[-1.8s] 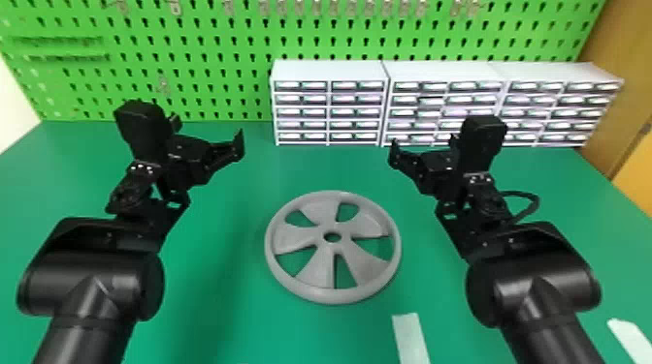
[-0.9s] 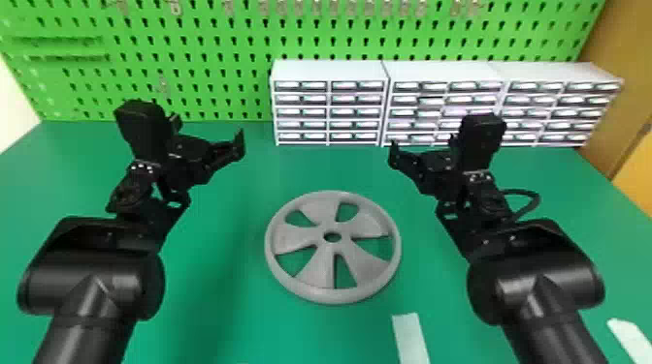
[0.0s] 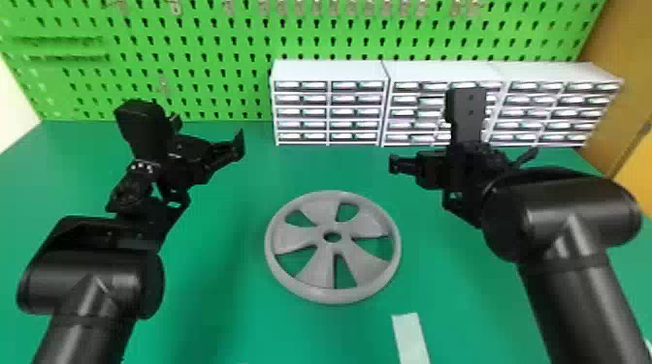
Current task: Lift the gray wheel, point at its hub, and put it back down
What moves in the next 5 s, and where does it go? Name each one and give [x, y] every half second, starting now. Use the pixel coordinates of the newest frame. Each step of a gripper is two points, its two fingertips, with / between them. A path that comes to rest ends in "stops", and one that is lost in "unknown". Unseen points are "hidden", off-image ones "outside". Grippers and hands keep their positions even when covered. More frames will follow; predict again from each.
gray spoked wheel: [333, 245] [333, 245] [333, 245] [333, 245] [333, 245] [338, 245] [343, 245] [345, 247] [346, 243] [354, 218] [365, 177]
robot's left gripper: [186, 117]/[244, 130] [187, 116]/[244, 129] [187, 118]/[244, 131] [190, 120]/[247, 134] [193, 119]/[249, 134] [194, 118]/[250, 133] [194, 119]/[251, 134] [195, 119]/[251, 134] [195, 120]/[251, 135] [202, 126]/[257, 142] [206, 135]/[260, 153]
robot's right gripper: [394, 156]/[446, 152] [395, 178]/[446, 171] [386, 206]/[433, 197] [386, 225]/[431, 214] [388, 235]/[433, 225] [389, 236]/[431, 227] [398, 237]/[416, 233] [402, 236]/[407, 235] [401, 232]/[405, 231] [412, 203]/[416, 202] [423, 158]/[428, 157]

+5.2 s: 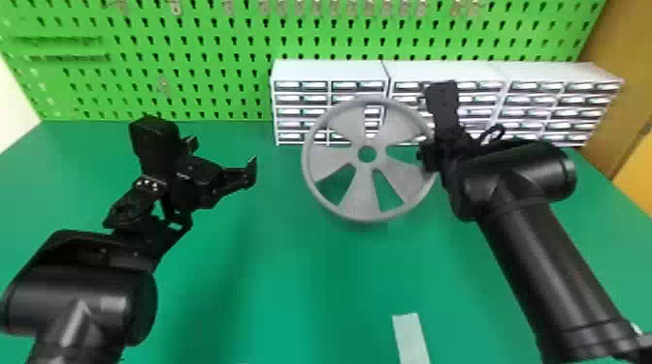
gray spoked wheel: [369, 159] [371, 103] [374, 59] [370, 54] [365, 62] [360, 71] [351, 76] [345, 75] [322, 78] [309, 83] [295, 84]
robot's left gripper: [203, 141]/[257, 159] [211, 148]/[265, 169] [212, 148]/[267, 170] [228, 157]/[280, 179] [246, 159]/[291, 182] [270, 156]/[287, 165] [280, 153]/[280, 153] [290, 141]/[291, 141] [308, 119]/[309, 119] [304, 103]/[305, 103] [306, 96]/[307, 96]
robot's right gripper: [431, 137]/[436, 136] [440, 87]/[446, 86] [451, 43]/[457, 43] [448, 38]/[455, 37] [444, 42]/[451, 41] [437, 53]/[444, 52] [429, 56]/[435, 56] [421, 55]/[428, 54] [400, 55]/[406, 54] [385, 63]/[391, 62] [375, 60]/[381, 59]

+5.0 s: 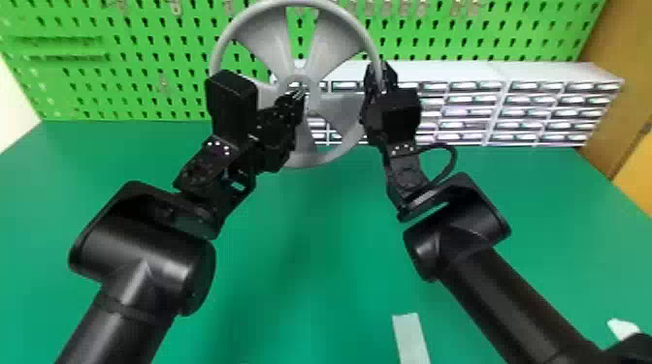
gray spoked wheel: [295, 84] [292, 85] [291, 87] [291, 87] [290, 87] [296, 85] [310, 88] [318, 106] [323, 133] [333, 169] [337, 201]
robot's left gripper: [306, 96]/[307, 96] [306, 95]/[306, 96] [302, 95]/[303, 96] [302, 95]/[302, 95] [302, 94]/[302, 95] [307, 97]/[308, 97] [294, 92]/[294, 93] [232, 84]/[232, 84] [162, 85]/[163, 86] stops
robot's right gripper: [375, 60]/[381, 59] [372, 61]/[379, 59] [371, 61]/[377, 60] [371, 62]/[377, 61] [370, 62]/[377, 61] [373, 60]/[379, 59] [385, 69]/[391, 69] [390, 88]/[396, 87] [393, 121]/[398, 120] [404, 160]/[409, 160] [399, 195]/[404, 194]

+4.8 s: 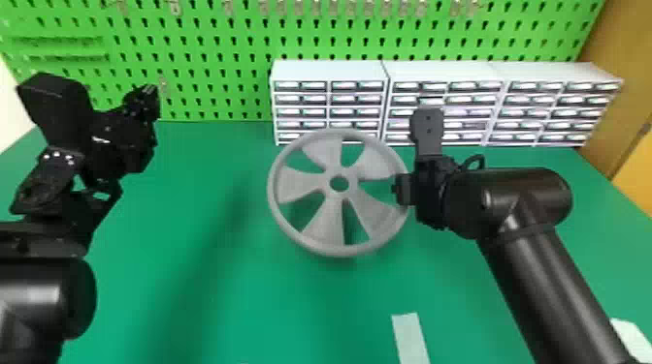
gray spoked wheel: [339, 190] [335, 216] [332, 234] [333, 241] [334, 247] stops
robot's left gripper: [158, 88]/[159, 88] [163, 89]/[164, 89] [166, 92]/[167, 92] [167, 90]/[168, 90] [168, 90]/[169, 90] [168, 90]/[169, 90] [169, 93]/[170, 93] [192, 113]/[193, 113] [197, 123]/[210, 126] [178, 105]/[219, 113] [185, 107]/[233, 116]
robot's right gripper: [402, 183]/[407, 183] [393, 211]/[397, 211] [392, 225]/[396, 225] [391, 233]/[395, 233] [393, 236]/[398, 235] [389, 236]/[401, 235] [380, 229]/[413, 226] [397, 191]/[437, 192] [414, 158]/[457, 162] [416, 142]/[464, 145] [410, 127]/[462, 127]

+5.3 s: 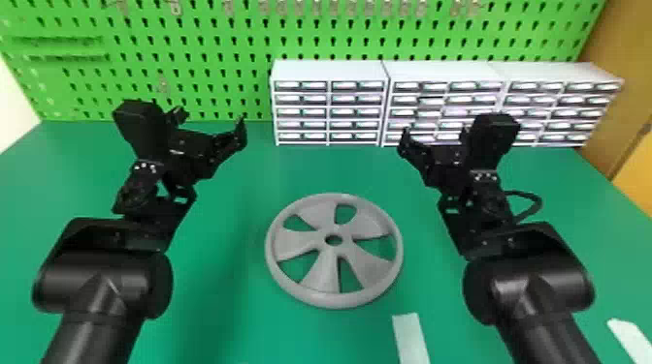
robot's left gripper: [189, 108]/[244, 118] [181, 103]/[238, 113] [174, 84]/[232, 92] [149, 8]/[216, 17] outside outside outside outside outside stops
robot's right gripper: [408, 126]/[462, 127] [415, 125]/[468, 126] [417, 105]/[473, 106] [426, 40]/[488, 40] outside outside outside outside outside stops

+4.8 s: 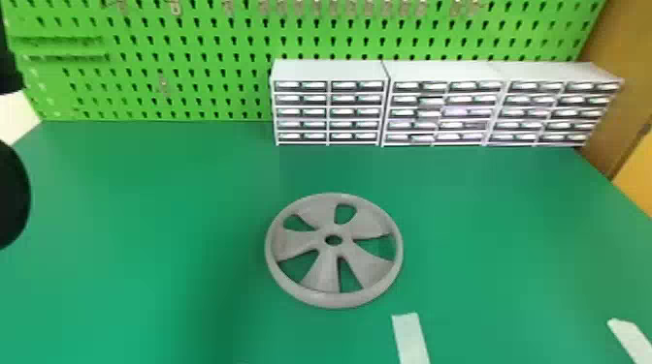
robot's left gripper: outside outside outside outside outside outside outside outside outside [155, 12]/[231, 25] [174, 74]/[239, 83]
robot's right gripper: outside outside outside outside outside outside outside outside outside [443, 60]/[509, 63] [421, 119]/[478, 124]

